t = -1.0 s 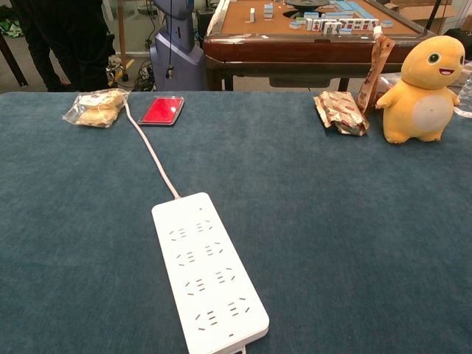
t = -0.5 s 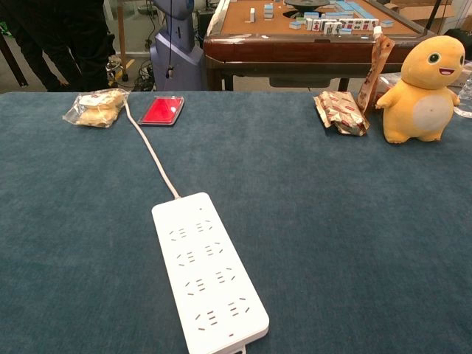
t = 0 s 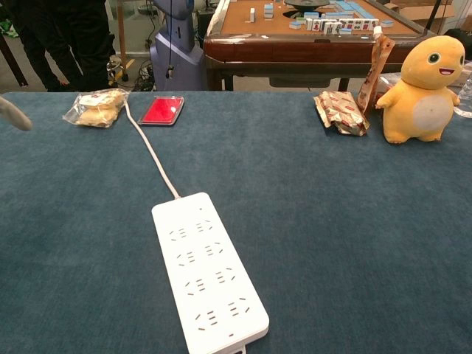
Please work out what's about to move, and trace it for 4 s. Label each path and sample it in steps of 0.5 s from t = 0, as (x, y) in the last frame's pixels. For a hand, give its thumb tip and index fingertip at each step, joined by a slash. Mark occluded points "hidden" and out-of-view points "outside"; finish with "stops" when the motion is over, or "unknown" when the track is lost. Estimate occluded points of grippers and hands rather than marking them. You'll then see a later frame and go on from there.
five-fingered robot hand: (0, 161)/(29, 128) (97, 185)/(138, 168) (120, 197)/(158, 180) (135, 213)/(173, 197) (146, 226)/(182, 210) (150, 229)/(186, 213) (151, 231)/(188, 214) (133, 195)/(174, 168) outside

